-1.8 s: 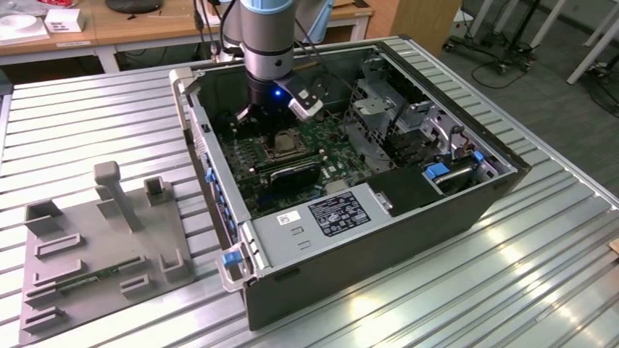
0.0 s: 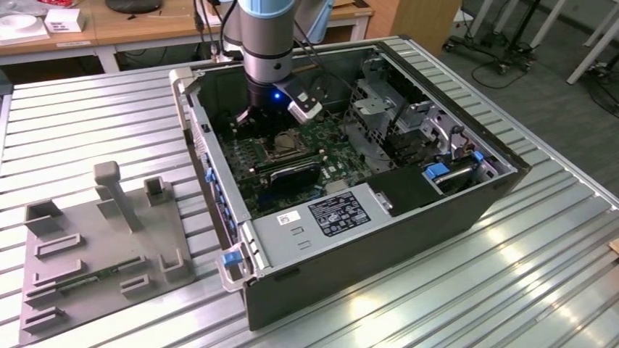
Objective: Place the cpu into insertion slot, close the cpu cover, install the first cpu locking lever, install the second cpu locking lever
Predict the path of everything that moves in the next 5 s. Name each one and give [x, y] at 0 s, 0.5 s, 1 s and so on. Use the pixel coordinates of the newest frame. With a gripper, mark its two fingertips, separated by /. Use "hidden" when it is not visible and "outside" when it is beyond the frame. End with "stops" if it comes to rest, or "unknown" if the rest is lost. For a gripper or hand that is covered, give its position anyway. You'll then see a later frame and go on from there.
gripper: [271, 149]/[271, 149] [271, 149]/[271, 149] [271, 148]/[271, 148] [271, 147]/[271, 147] [271, 146]/[271, 146] [271, 144]/[271, 144] [271, 142]/[271, 142] [273, 142]/[272, 142] [277, 141]/[277, 141] [281, 140]/[281, 140] [284, 139]/[284, 139]

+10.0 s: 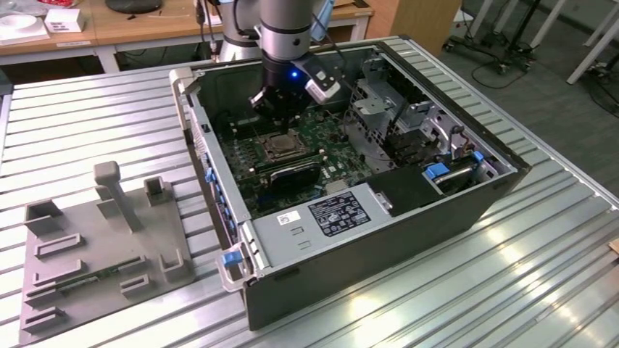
gripper: [284, 133]/[284, 133] [282, 133]/[281, 134] [277, 135]/[277, 135] [273, 136]/[273, 136] [273, 136]/[273, 136] [273, 133]/[273, 133] stops

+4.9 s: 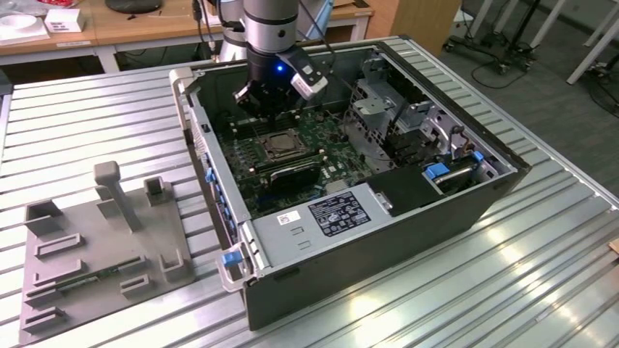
gripper: [271, 131]/[271, 131] [271, 130]/[271, 130] [271, 128]/[271, 128] [270, 129]/[269, 129] [267, 129]/[266, 130] [266, 130]/[265, 130] [266, 128]/[265, 129] [266, 128]/[265, 128] [264, 129]/[264, 129] [259, 130]/[259, 130] [255, 131]/[255, 131]

